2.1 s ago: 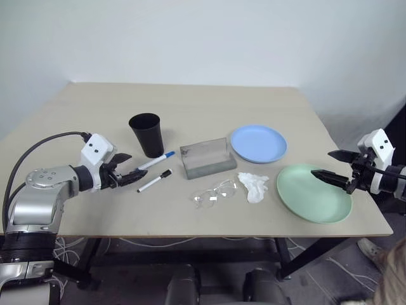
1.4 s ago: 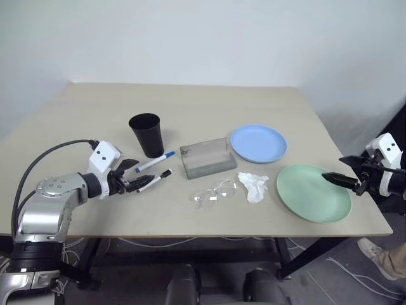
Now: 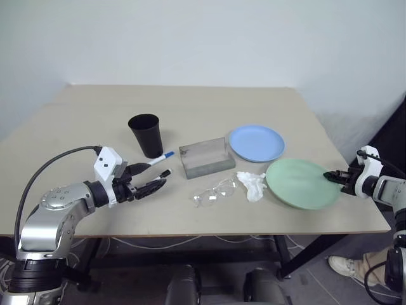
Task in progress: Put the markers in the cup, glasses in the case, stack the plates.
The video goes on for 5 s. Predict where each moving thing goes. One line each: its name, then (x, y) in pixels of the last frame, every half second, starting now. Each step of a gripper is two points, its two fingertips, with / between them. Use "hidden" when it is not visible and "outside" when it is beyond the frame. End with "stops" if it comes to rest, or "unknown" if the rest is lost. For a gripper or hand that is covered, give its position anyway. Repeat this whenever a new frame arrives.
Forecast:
green plate: (303, 184) (280, 144) (263, 142) (257, 141) stops
crumpled white tissue: (253, 186) (253, 186) (253, 186) (253, 186) (253, 186) (252, 185) (250, 181) (251, 151) (251, 140) (251, 145) (251, 145)
left gripper: (152, 165)/(167, 180) (152, 165)/(167, 180) (149, 165)/(165, 179) (148, 165)/(165, 179) (149, 165)/(166, 179) (150, 166)/(167, 180) (151, 166)/(167, 180) (151, 165)/(167, 179) (156, 163)/(172, 178) (172, 169)/(185, 183) (193, 179)/(201, 192)
right gripper: (324, 173)/(325, 177) (300, 136)/(303, 140) (288, 132)/(289, 138) (275, 129)/(281, 139) (271, 148)/(258, 155) (258, 174)/(248, 189) (253, 176)/(248, 185) (253, 151)/(253, 155) (263, 124)/(253, 134) (272, 119)/(254, 136) (274, 122)/(259, 142)

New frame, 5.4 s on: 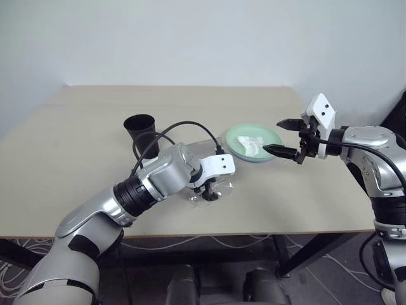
clear-framed glasses: (213, 193) (213, 193) (215, 187) (207, 174) (207, 176) (205, 179) (203, 189) (201, 195) stops
left gripper: (209, 188)/(214, 200) (214, 191)/(218, 198) (216, 187)/(218, 190) (208, 175)/(209, 178) (208, 176)/(210, 179) (205, 179)/(207, 182) (205, 185)/(205, 191) (206, 183)/(205, 194) (208, 185)/(206, 197) (207, 187)/(205, 197) (204, 190)/(204, 193)
right gripper: (276, 124)/(262, 147) (275, 125)/(261, 149) (272, 127)/(259, 150) (270, 126)/(257, 149) (268, 127)/(255, 150) (267, 129)/(253, 151) (266, 130)/(252, 153) (265, 132)/(252, 156) (264, 148)/(255, 174) stops

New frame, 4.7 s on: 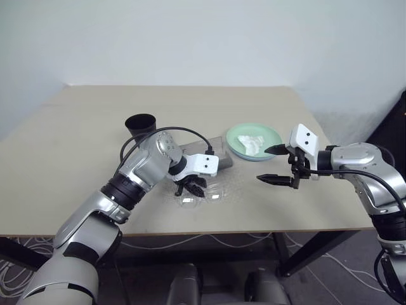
clear-framed glasses: (201, 196) (203, 196) (206, 167) (206, 155) (206, 156) (207, 159) (206, 158) (206, 158) (206, 158) hidden hidden
left gripper: (207, 187)/(205, 197) (205, 190)/(204, 194) (206, 161)/(206, 164) (204, 150)/(204, 153) (206, 149)/(208, 158) (209, 150)/(213, 166) (202, 130)/(207, 141) (189, 127)/(193, 132) (187, 143)/(190, 147) (187, 151)/(189, 155) (176, 156)/(179, 161)
right gripper: (264, 151)/(256, 177) (263, 150)/(255, 176) (262, 150)/(254, 176) (261, 153)/(252, 179) (261, 153)/(252, 179) (261, 153)/(252, 178) (260, 152)/(252, 177) (260, 151)/(251, 176) (259, 151)/(250, 176) (257, 150)/(249, 175) (255, 149)/(246, 174)

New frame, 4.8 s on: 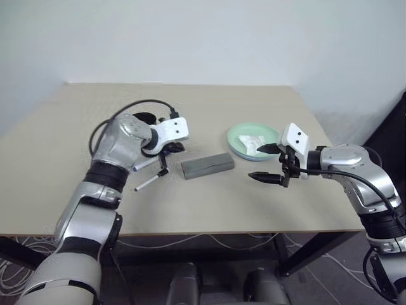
black-capped marker: (152, 180) (152, 180) (152, 180) (149, 182) (150, 175) (166, 141) (147, 89) (145, 127) hidden hidden hidden
left gripper: (182, 146)/(185, 150) (167, 170)/(171, 178) (165, 169)/(170, 179) (161, 171)/(164, 178) (161, 166)/(163, 169) (174, 130)/(176, 134) (152, 76)/(154, 79) (135, 85)/(149, 91) (129, 107)/(149, 118) (128, 141)/(144, 156) (133, 152)/(150, 167)

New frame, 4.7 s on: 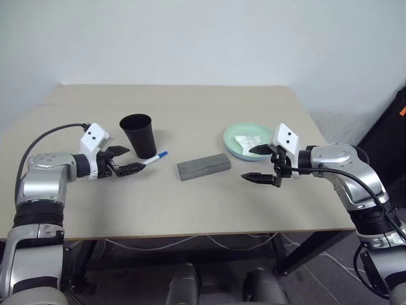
blue-capped marker: (148, 162) (148, 162) (148, 162) (148, 162) (150, 164) (154, 168) (160, 157) (169, 122) (153, 107) (135, 112) (134, 118)
left gripper: (130, 150)/(147, 165) (136, 153)/(152, 168) (141, 156)/(157, 171) (146, 158)/(162, 173) (148, 161)/(160, 173) (154, 167)/(159, 172) (160, 155)/(163, 159) (168, 121)/(172, 126) (153, 107)/(157, 110) (135, 113)/(139, 116) (131, 112)/(138, 117)

